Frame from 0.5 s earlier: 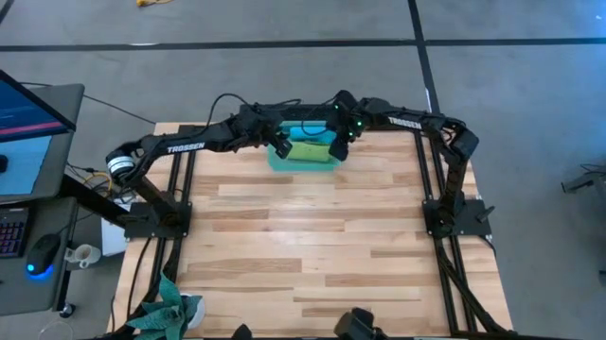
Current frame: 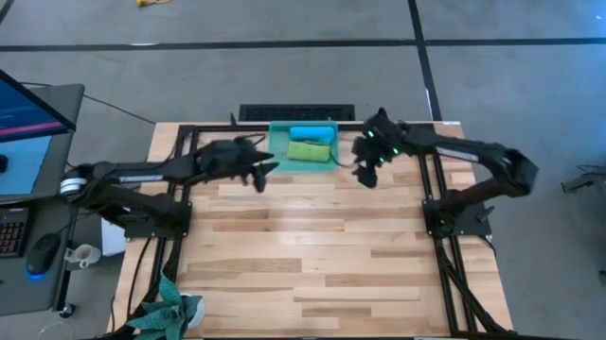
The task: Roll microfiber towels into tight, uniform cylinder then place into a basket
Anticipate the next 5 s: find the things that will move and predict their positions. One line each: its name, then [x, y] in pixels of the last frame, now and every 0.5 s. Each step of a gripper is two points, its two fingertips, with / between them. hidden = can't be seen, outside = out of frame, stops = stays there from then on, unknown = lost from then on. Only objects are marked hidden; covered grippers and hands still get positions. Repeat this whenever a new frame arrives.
robot's left gripper: [276, 153]/[281, 161] [249, 184]/[250, 192] [246, 204]/[246, 205] [234, 197]/[234, 197] [234, 199]/[234, 199] [235, 193]/[235, 193] stops
robot's right gripper: [351, 174]/[353, 162] [362, 200]/[361, 186] [382, 189]/[381, 173] [389, 200]/[387, 184] [381, 209]/[378, 194] [380, 204]/[378, 190] [378, 197]/[379, 185] stops

